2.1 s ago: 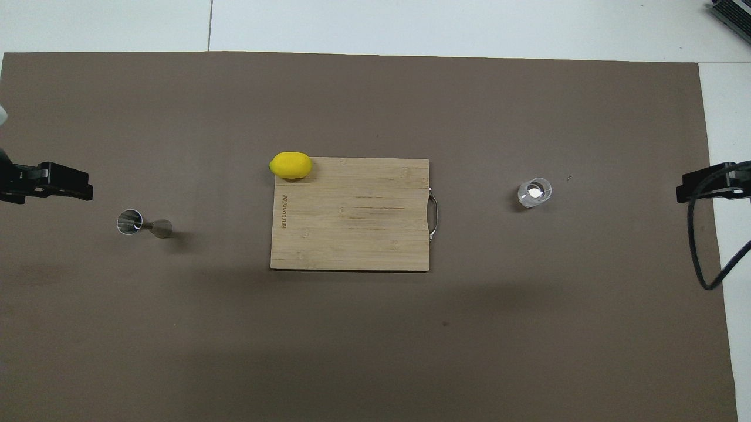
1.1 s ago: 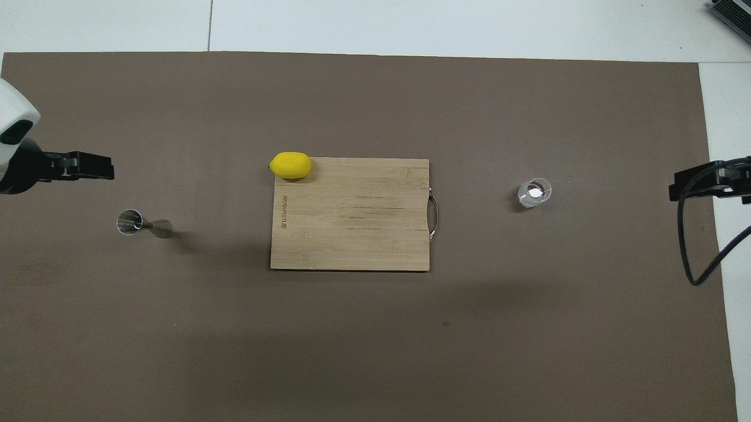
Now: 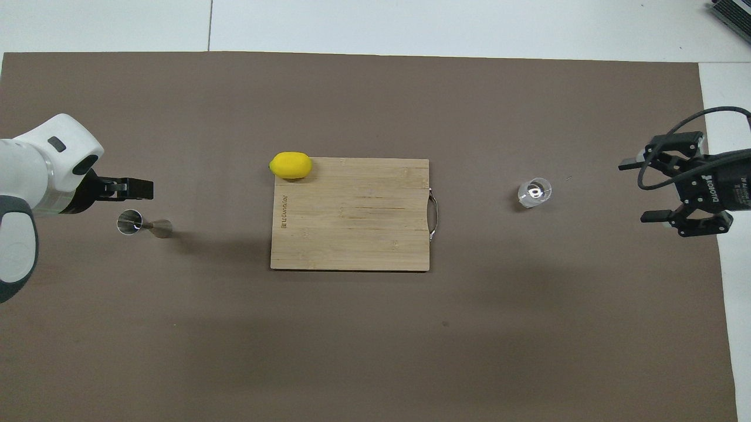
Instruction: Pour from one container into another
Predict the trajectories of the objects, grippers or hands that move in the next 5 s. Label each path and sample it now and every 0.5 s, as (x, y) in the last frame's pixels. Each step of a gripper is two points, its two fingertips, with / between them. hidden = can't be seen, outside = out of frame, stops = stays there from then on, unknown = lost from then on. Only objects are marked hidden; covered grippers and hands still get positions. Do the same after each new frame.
robot's left gripper: (149, 192)/(96, 193) (159, 197)/(108, 197) (127, 210)/(90, 194) (81, 218)/(58, 187) (83, 228)/(72, 193) (99, 242)/(95, 199) (112, 244)/(105, 201) (119, 243)/(113, 199) (130, 243)/(125, 198) (138, 243)/(134, 198) (138, 244)/(134, 199)
robot's right gripper: (639, 213)/(621, 165) (610, 227)/(598, 177) (594, 215)/(595, 168) (573, 213)/(573, 173) (560, 208)/(563, 170) (545, 208)/(549, 169) (540, 209)/(544, 171) (532, 209)/(536, 171) (533, 209)/(537, 171) (530, 207)/(533, 173) (528, 204)/(531, 175)

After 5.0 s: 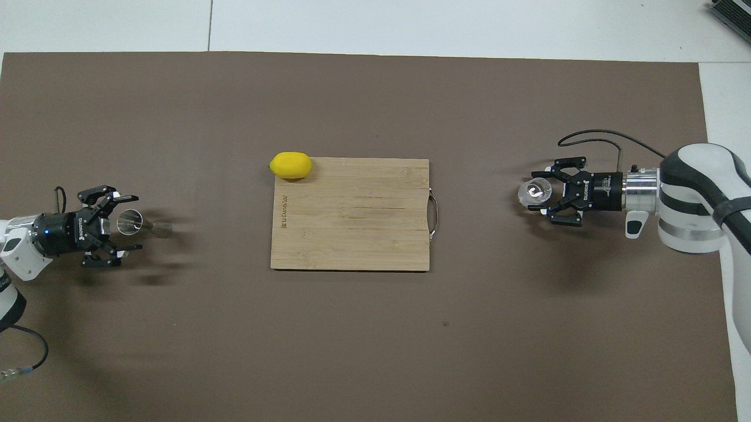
steel jigger: (144, 224) (144, 225) (145, 228) (154, 221) (188, 207) (255, 198) (316, 192) (356, 196) (362, 201) stops
small clear glass: (534, 192) (534, 190) (529, 188) (527, 182) (528, 172) (516, 169) (493, 183) (475, 192) (457, 196) (443, 187) (430, 185)
robot's left gripper: (138, 244)/(135, 199) (140, 241)/(138, 210) (140, 237)/(140, 215) (148, 230)/(149, 207) (186, 216)/(187, 191) (263, 208)/(262, 184) (329, 198)/(324, 174) (370, 203)/(363, 181) (373, 207)/(366, 185) stops
robot's right gripper: (528, 204)/(531, 176) (527, 200)/(529, 179) (519, 200)/(521, 179) (520, 194)/(521, 173) (520, 182)/(522, 158) (508, 181)/(509, 155) (490, 196)/(489, 170) (469, 206)/(465, 180) (452, 215)/(447, 189) (439, 202)/(436, 176) (426, 202)/(423, 175)

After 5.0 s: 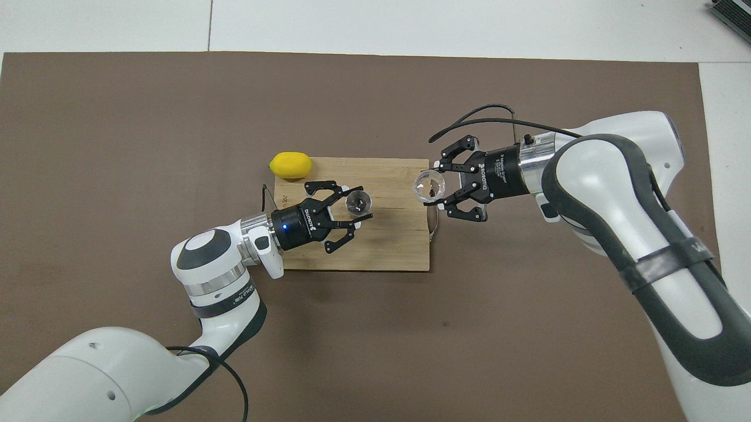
small clear glass: (429, 185) (419, 188) (408, 185) (399, 181) (394, 183) (390, 192) (384, 193) (376, 192) (376, 189) (375, 190) (372, 194)
robot's left gripper: (370, 212)/(360, 185) (361, 219)/(345, 177) (321, 225)/(306, 183) (275, 242)/(265, 199) (209, 266)/(207, 221) (135, 271)/(143, 223) (55, 278)/(71, 226) (36, 270)/(48, 215) (47, 272)/(40, 216) (69, 259)/(25, 225) (75, 250)/(14, 235)
robot's right gripper: (425, 202)/(422, 176) (416, 203)/(413, 177) (412, 199)/(409, 172) (396, 195)/(394, 168) (397, 196)/(394, 170) (395, 209)/(390, 183) (393, 206)/(389, 179) (384, 206)/(382, 179) stops

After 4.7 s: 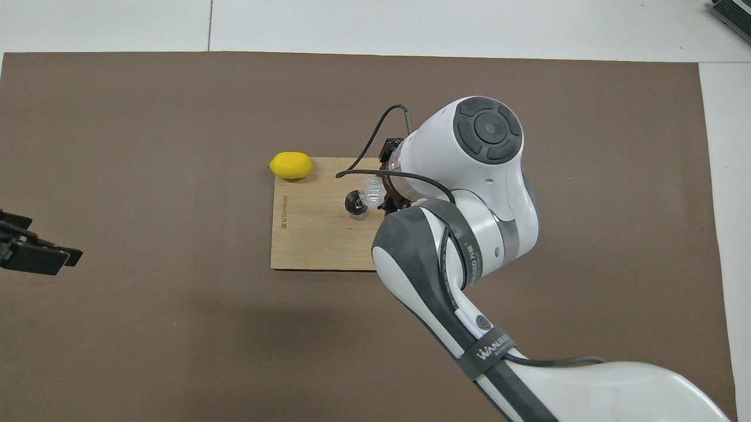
robot's left gripper: (73, 252)/(21, 228) (83, 248)/(19, 240) (82, 250)/(16, 245) (76, 253)/(11, 249) (74, 230)/(10, 227) (92, 194)/(31, 192) (92, 194)/(31, 193) (90, 195)/(28, 195) (92, 193)/(30, 195) (86, 194)/(23, 195) (82, 194)/(17, 195)

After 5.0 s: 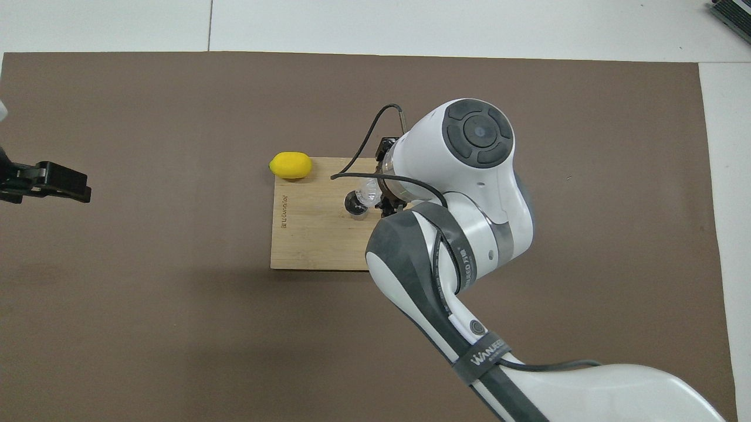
small clear glass: (371, 192) (386, 177) (436, 142) (477, 148) (510, 180) (530, 191) stops
robot's right gripper: (381, 203)/(378, 176) (398, 183)/(399, 156) (434, 158)/(436, 132) (480, 165)/(482, 139) (508, 197)/(506, 172) (527, 203)/(524, 180) (532, 203)/(531, 181) (525, 202)/(524, 180) (527, 204)/(526, 182) (528, 207)/(528, 183) (537, 214)/(537, 173)

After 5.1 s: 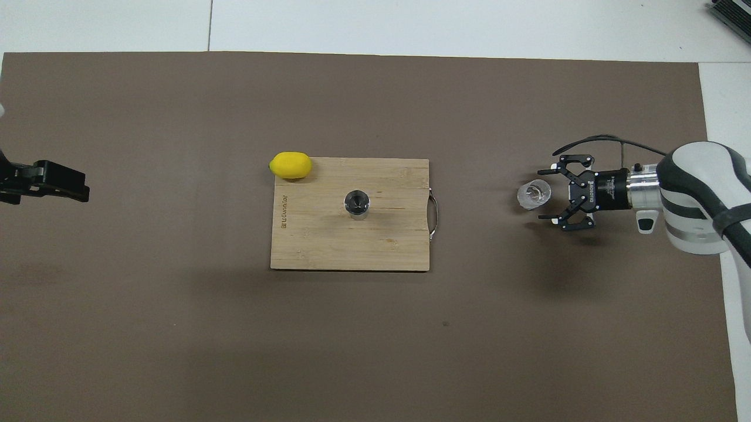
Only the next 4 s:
robot's right gripper: (542, 214)/(541, 173) (581, 221)/(569, 177) (599, 208)/(567, 175) (609, 188)/(561, 169) (680, 202)/(623, 186) (726, 219)/(661, 204) (744, 214)/(674, 211) (741, 215)/(672, 209) (733, 215)/(666, 208)

